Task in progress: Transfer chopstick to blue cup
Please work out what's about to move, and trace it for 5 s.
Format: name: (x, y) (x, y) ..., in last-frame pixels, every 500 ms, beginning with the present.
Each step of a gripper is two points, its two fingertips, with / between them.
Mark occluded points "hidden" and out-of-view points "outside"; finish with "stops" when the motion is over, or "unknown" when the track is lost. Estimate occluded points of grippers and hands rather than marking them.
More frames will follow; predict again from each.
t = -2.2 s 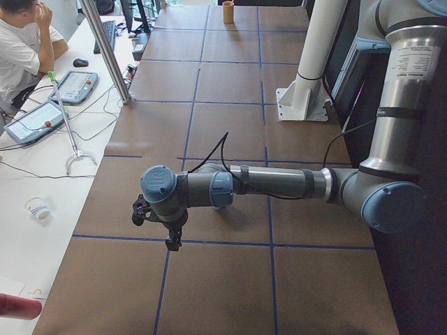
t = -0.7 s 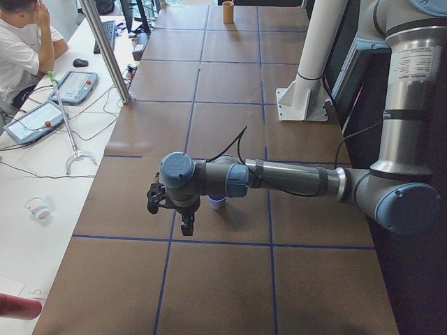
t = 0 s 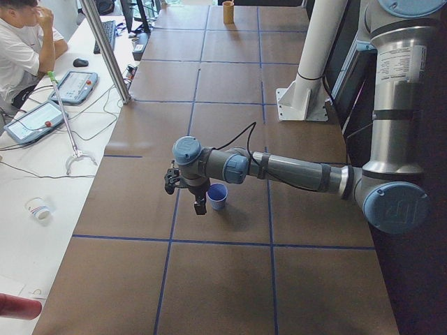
blue cup: (217, 197) (217, 197) (217, 197) (215, 192) (207, 169) (208, 137) (212, 107) (216, 99) (218, 95) stops
robot's left gripper: (205, 212)/(207, 190) (211, 211)/(214, 191) (217, 212)/(220, 193) (219, 208)/(220, 202) (209, 182)/(209, 181) (209, 124)/(209, 123) (218, 98)/(218, 97) (220, 95)/(220, 95) (221, 97)/(221, 96) (221, 94)/(219, 84) (205, 91)/(202, 77)

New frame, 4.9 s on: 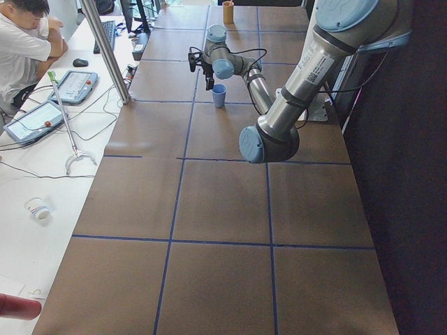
robot's left gripper: (210, 90)/(207, 75) (199, 94)/(196, 79) (196, 98)/(193, 83) (196, 99)/(193, 85) (197, 100)/(193, 85) (197, 100)/(194, 85) (197, 101)/(194, 86) (198, 102)/(194, 87) (197, 102)/(193, 87) (196, 99)/(193, 83) (196, 96)/(193, 81)

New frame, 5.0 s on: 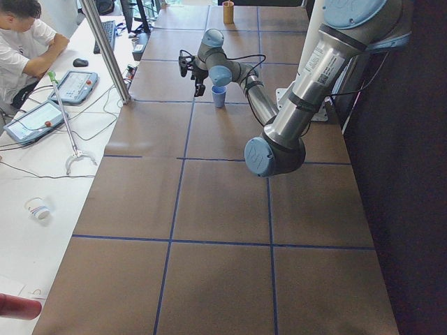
robot's left gripper: (196, 96)/(193, 81) (197, 95)/(194, 79) (198, 95)/(195, 79) (199, 96)/(196, 80) (199, 97)/(196, 81) (199, 97)/(196, 81) (199, 98)/(195, 82) (197, 99)/(195, 83) (198, 99)/(194, 84) (198, 101)/(195, 86) (191, 112)/(190, 97)
robot's right gripper: (227, 0)/outside (228, 1)/outside (229, 3)/(232, 1) (229, 1)/(230, 1) outside outside (223, 13)/(223, 14) (227, 40)/(227, 40) (226, 53)/(226, 53) (226, 66)/(226, 66) (221, 59)/(222, 57)

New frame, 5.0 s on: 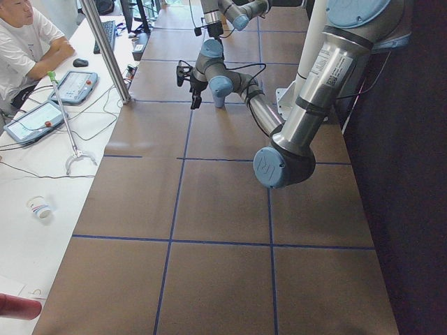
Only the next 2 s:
robot's left gripper: (191, 112)/(191, 96) (175, 151)/(181, 136) (155, 204)/(168, 187) (160, 231)/(173, 208) (170, 237)/(181, 214)
robot's right gripper: (221, 60)/(222, 58) (205, 32)/(208, 28) (206, 9)/(205, 3) (215, 7)/(213, 1) (218, 8)/(216, 2)

